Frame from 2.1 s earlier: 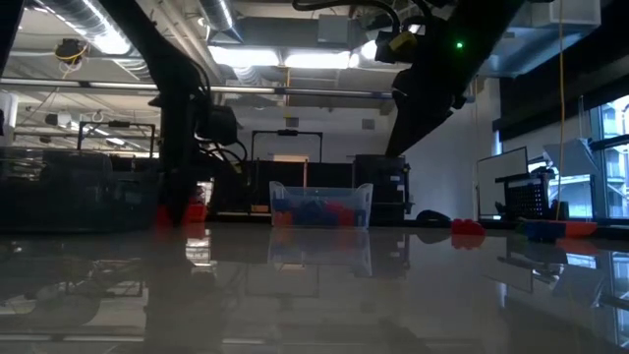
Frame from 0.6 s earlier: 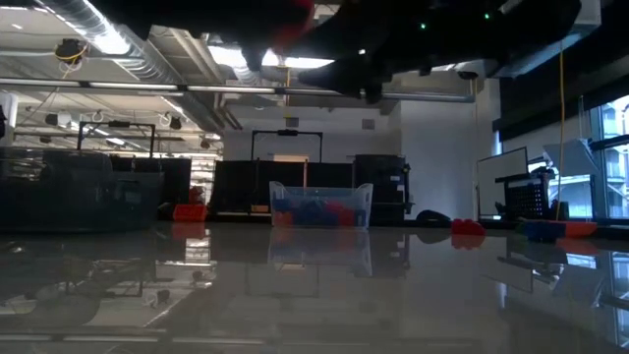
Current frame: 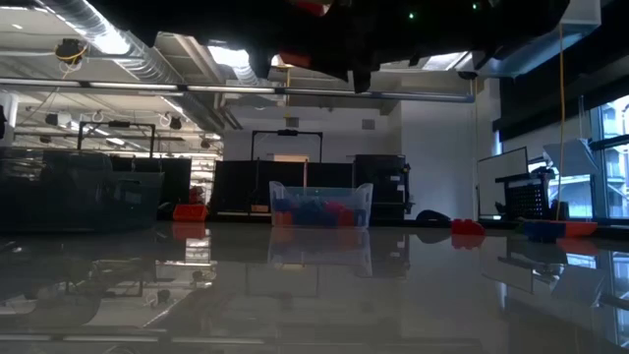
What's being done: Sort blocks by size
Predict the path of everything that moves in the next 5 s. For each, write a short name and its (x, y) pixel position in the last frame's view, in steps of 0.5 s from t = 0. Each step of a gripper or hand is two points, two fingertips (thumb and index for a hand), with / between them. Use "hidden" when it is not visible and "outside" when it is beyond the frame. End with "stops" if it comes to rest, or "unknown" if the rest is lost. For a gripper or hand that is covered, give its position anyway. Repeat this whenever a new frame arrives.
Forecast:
red block: (303, 29) (368, 16) (611, 8) hidden hidden hidden hidden hidden hidden hidden hidden
robot's left gripper: (317, 35)/(314, 25) (278, 55)/(271, 39) (253, 74)/(244, 59) (254, 73)/(244, 59) (255, 80)/(249, 68) (214, 134)/(222, 135) (205, 159)/(213, 163) (197, 190)/(208, 196) (197, 214)/(208, 216) (213, 191)/(215, 194) (190, 207)/(182, 212)
robot's right gripper: (280, 48)/(284, 56) (347, 30)/(347, 39) outside outside outside (503, 8)/(510, 35) (445, 80)/(461, 81) (437, 119)/(452, 112) (437, 127)/(452, 119) stops

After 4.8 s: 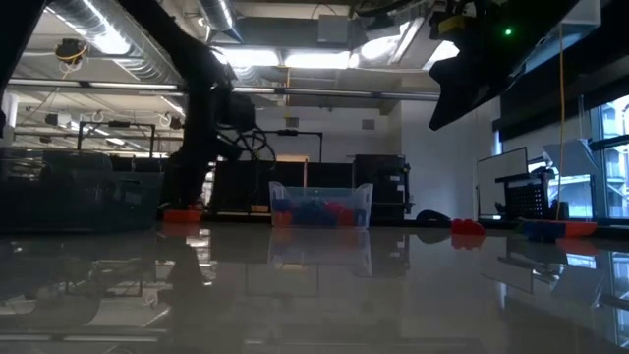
orange block: (182, 215) (182, 215) (208, 172) (242, 120) (289, 55) (318, 35) (320, 46) (348, 42) (460, 22) hidden hidden
robot's left gripper: (195, 197)/(189, 201) (188, 216)/(180, 223) (194, 204)/(192, 207) (252, 103)/(250, 100) (297, 53)/(294, 44) (329, 42)/(329, 30) (328, 45)/(328, 34) (322, 55)/(321, 38) (246, 69)/(236, 53) (239, 74)/(228, 59) (240, 79)/(230, 66)
robot's right gripper: (433, 127)/(448, 119) (433, 127)/(448, 120) (435, 136)/(447, 131) (386, 138)/(395, 136) (315, 91)/(325, 103) (302, 69)/(310, 85) (298, 51)/(305, 68) (306, 63)/(310, 71) (508, 16)/(496, 45) outside outside

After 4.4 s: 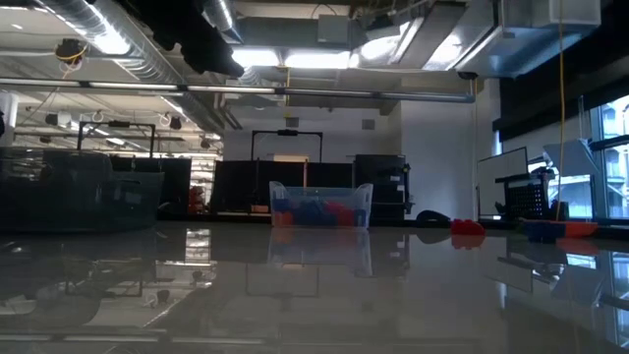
robot's left gripper: (240, 74)/(228, 59) (240, 77)/(230, 64) (235, 92)/(228, 80) (143, 155)/(146, 154) (70, 182)/(59, 182) (31, 147)/(1, 132) (143, 133)/(154, 137) (121, 186)/(140, 189) (139, 213)/(159, 216) (185, 192)/(188, 193) (185, 205)/(167, 210)
robot's right gripper: outside outside outside outside/(510, 42) (461, 53)/(469, 66) (460, 52)/(468, 65) (441, 69)/(460, 70) (414, 127)/(439, 112) (409, 135)/(435, 119) stops

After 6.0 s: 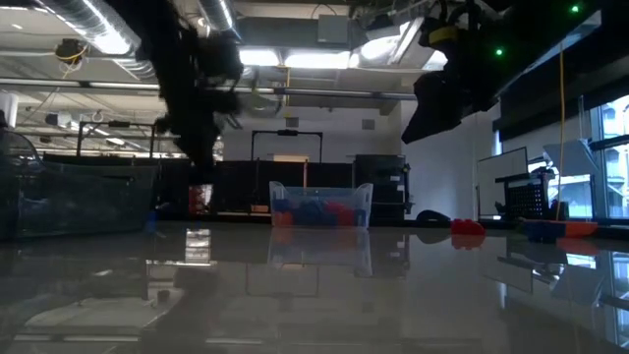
blue block: (201, 176) (234, 110) (267, 44) (289, 3) (292, 3) hidden hidden hidden hidden hidden hidden
hand on the left: outside outside outside (206, 187)/(214, 205) (282, 172)/(289, 193) outside outside outside outside outside outside
robot's left gripper: (210, 180)/(207, 181) (272, 70)/(270, 66) outside outside outside (256, 10)/outside (219, 39)/(206, 22) (220, 43)/(206, 27) (213, 51)/(199, 35) (212, 52)/(199, 36) (180, 109)/(182, 103)
robot's right gripper: (405, 139)/(431, 126) (365, 109)/(391, 107) (285, 29)/(309, 52) outside/(289, 11) outside/(283, 3) outside outside/(593, 19) outside outside outside outside

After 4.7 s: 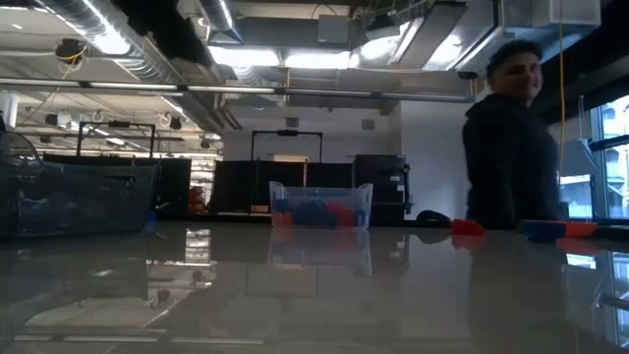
blue block: (145, 218) (145, 218) (145, 218) (145, 218) (154, 218) (157, 217) (157, 217) (157, 217) (158, 217) (177, 189) (221, 120)
hand on the right: outside outside outside outside outside outside (552, 214)/(558, 222) (503, 126)/(495, 137) outside outside outside
robot's left gripper: (210, 64)/(201, 52) (150, 141)/(155, 142) (115, 178)/(118, 183) (95, 202)/(98, 209) (149, 205)/(152, 209) (197, 191)/(198, 190) (167, 185)/(165, 184) (159, 193)/(156, 192) (149, 218)/(144, 221) (162, 207)/(159, 208) (237, 122)/(233, 117)
robot's right gripper: outside outside/(520, 26) (452, 75)/(461, 82) (445, 83)/(454, 88) (443, 81)/(453, 86) (440, 79)/(451, 82) (436, 91)/(447, 91) (434, 96)/(443, 94) (432, 94)/(443, 92) (436, 98)/(444, 99) (397, 103)/(410, 101)

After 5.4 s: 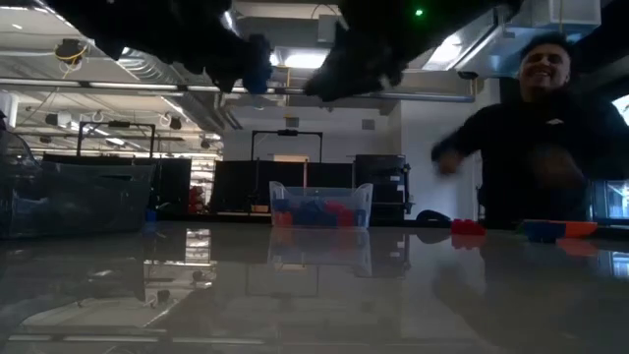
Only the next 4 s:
blue block: (257, 65) (265, 42) (267, 46) (349, 19) hidden hidden hidden hidden hidden
hand on the left: (457, 164)/(447, 172) outside outside outside outside outside (481, 219)/(471, 227) outside outside
robot's left gripper: (268, 72)/(262, 63) (278, 48)/(270, 36) (278, 46)/(269, 33) (252, 67)/(237, 48) (240, 84)/(223, 66) (239, 86)/(221, 68) (237, 88)/(221, 69) (216, 114)/(223, 110) (162, 172)/(175, 177)
robot's right gripper: (310, 92)/(326, 98) (243, 44)/(263, 64) (248, 55)/(257, 63) (298, 13)/(303, 26) outside/(613, 13) outside outside outside (460, 48)/(482, 58)

